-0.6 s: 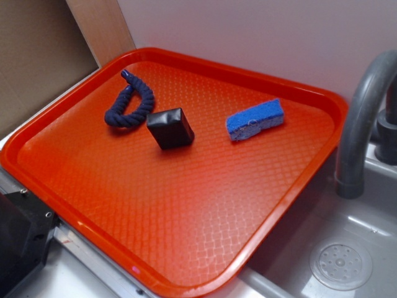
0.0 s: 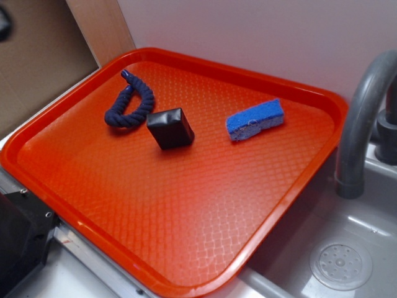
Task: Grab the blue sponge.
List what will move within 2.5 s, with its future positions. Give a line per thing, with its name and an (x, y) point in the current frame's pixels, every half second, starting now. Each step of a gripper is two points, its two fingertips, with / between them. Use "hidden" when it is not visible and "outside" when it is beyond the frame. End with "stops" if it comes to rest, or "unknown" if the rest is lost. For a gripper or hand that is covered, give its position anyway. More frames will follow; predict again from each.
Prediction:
blue sponge: (255, 120) (255, 120) (255, 120) (255, 120) (248, 119) (240, 118)
robot's right gripper: outside/(12, 30) (104, 38)/(130, 45) (199, 61)/(224, 74) (242, 102)/(266, 123) (253, 110)/(273, 131) (243, 113)/(260, 132)

